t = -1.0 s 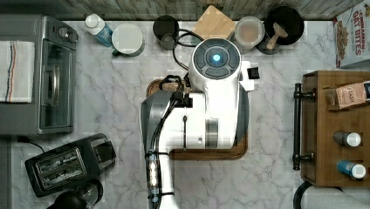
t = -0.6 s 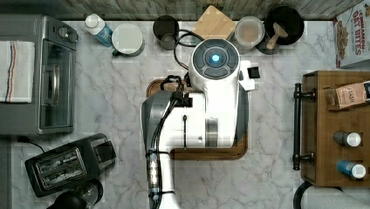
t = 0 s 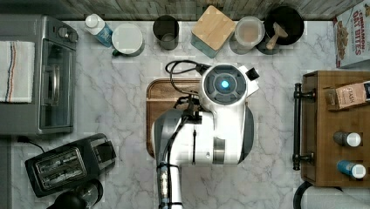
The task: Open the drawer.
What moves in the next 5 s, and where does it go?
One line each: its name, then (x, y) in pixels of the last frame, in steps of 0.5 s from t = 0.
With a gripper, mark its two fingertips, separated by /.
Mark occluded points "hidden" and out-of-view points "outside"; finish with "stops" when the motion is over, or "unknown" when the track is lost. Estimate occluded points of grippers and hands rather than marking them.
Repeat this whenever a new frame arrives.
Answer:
wooden drawer with black handle: (338, 126) (338, 126) (338, 126) (338, 126) (338, 126) (338, 126) (338, 126) (338, 126) (338, 126) (334, 126) (318, 126)
gripper: (230, 107)/(202, 100) (253, 108)/(225, 106) (292, 110)/(263, 106) (309, 116)/(281, 111) (311, 108)/(283, 105) (310, 121)/(283, 119) (311, 132)/(285, 126) (307, 128)/(282, 121) (302, 126)/(278, 120) (299, 127)/(275, 124) (289, 126)/(266, 125)

